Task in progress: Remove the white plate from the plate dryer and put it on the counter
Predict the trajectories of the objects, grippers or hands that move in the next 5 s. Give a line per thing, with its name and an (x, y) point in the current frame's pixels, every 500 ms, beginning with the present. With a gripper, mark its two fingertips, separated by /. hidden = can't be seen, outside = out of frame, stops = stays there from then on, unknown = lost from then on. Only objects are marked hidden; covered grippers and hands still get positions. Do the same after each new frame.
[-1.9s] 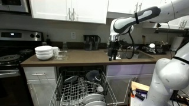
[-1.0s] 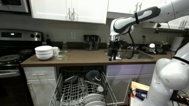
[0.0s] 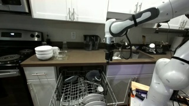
gripper: (111, 61)/(108, 64) (105, 64)/(104, 69) (98, 70)/(98, 76) (95, 78)/(96, 85) (94, 81)/(95, 88) (92, 83)/(93, 90) (90, 88)/(91, 96) (90, 93)/(91, 98) (90, 94)/(90, 97) (90, 93)/(91, 95) (91, 93)/(91, 95)

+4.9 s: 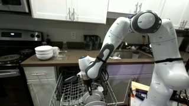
white plate: (93, 97) (93, 98) (93, 98) (93, 97) (92, 92) (91, 86) (90, 82) (90, 78) (90, 74) (90, 72) (89, 71)
gripper: (91, 94)/(91, 95) (91, 93)/(91, 95) (91, 94)/(91, 95) (92, 94)/(92, 95) (93, 89)/(93, 89) (90, 82)/(90, 83) (89, 79)/(90, 79) (89, 77)/(90, 77) (90, 73)/(90, 74) (89, 71)/(89, 72) (89, 71)/(89, 72)

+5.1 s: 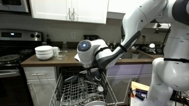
white plate: (89, 71) (89, 68) (88, 64) (89, 64) (89, 64) (89, 62) (90, 62) (90, 61) stops
gripper: (89, 71)/(89, 71) (89, 68)/(89, 68) (89, 65)/(89, 66) (89, 65)/(89, 65) (89, 65)/(89, 66) (89, 63)/(89, 63) (90, 62)/(90, 63) (91, 62)/(91, 63) stops

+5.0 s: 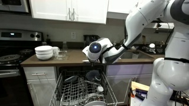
gripper: (91, 61)/(91, 62) (91, 61)/(91, 62) (90, 60)/(90, 60) (90, 58)/(90, 59) (90, 59)/(90, 61) (90, 60)/(90, 61) (90, 61)/(90, 64) (90, 61)/(89, 65) (90, 60)/(90, 64) (91, 58)/(91, 63) (92, 57)/(92, 62)

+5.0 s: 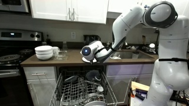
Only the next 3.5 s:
gripper: (92, 57)/(92, 62) (92, 56)/(93, 61) (92, 56)/(92, 61) (90, 57)/(91, 63) (90, 57)/(92, 65) (87, 61)/(91, 70) (87, 66)/(91, 75) (88, 70)/(91, 78)

